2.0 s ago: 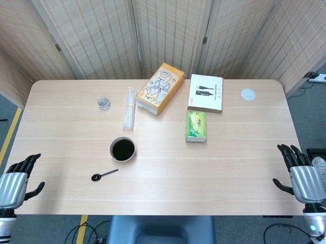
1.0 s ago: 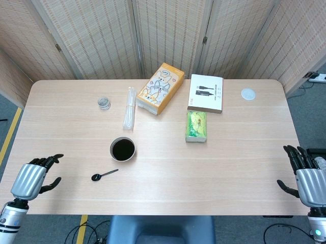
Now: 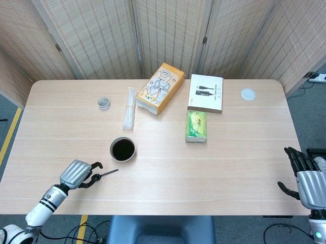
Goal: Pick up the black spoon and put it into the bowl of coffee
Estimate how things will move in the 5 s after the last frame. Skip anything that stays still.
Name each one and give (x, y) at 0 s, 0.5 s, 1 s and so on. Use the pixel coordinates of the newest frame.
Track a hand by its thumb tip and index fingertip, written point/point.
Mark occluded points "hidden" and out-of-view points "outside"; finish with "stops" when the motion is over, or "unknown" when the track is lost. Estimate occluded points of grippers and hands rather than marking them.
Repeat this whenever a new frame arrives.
left robot hand: (96, 179)/(102, 168) (99, 178)/(105, 168) (102, 180)/(107, 170) (102, 184)/(108, 174) (104, 186)/(109, 176) (108, 182)/(112, 174) (110, 182)/(113, 176) (110, 181)/(112, 176) (108, 180)/(110, 176) (108, 180)/(110, 176) (111, 180)/(112, 176)
right robot hand: (278, 182)/(285, 148) (281, 183)/(288, 149) (282, 183)/(289, 149) (282, 183)/(290, 149) (283, 184)/(291, 150) (283, 184)/(291, 150) (284, 185)/(292, 151) stops

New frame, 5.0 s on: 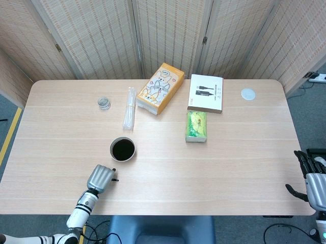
black spoon: (104, 178) (104, 178) (105, 176) (105, 177) (103, 173) (102, 164) (121, 152) (129, 149) (127, 148) stops
left robot hand: (111, 180)/(112, 176) (111, 180)/(112, 177) (111, 180)/(112, 177) (111, 180)/(112, 177) (110, 176)/(110, 173) (109, 165)/(107, 162) (127, 149)/(126, 146) (138, 146)/(135, 143) (133, 144)/(131, 142) (132, 148)/(131, 146) (132, 147)/(131, 144)

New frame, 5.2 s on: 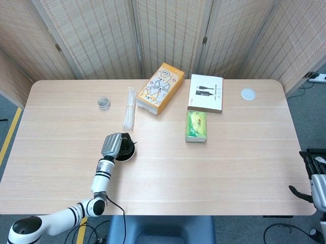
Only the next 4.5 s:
left robot hand: (132, 145)/(131, 143) (132, 147)/(131, 145) (132, 146)/(131, 144) (129, 145)/(128, 143) (131, 147)/(130, 144) (131, 145)/(129, 143) (130, 147)/(128, 145) (134, 148)/(132, 145) (132, 146)/(127, 126) (102, 145)/(96, 120)
right robot hand: (289, 186)/(299, 152) (289, 186)/(299, 151) (291, 186)/(301, 152) (291, 186)/(302, 152) (292, 186)/(304, 152) (293, 187)/(305, 152) (293, 187)/(305, 152) (295, 188)/(308, 154) (296, 188)/(309, 154) (294, 187)/(305, 152)

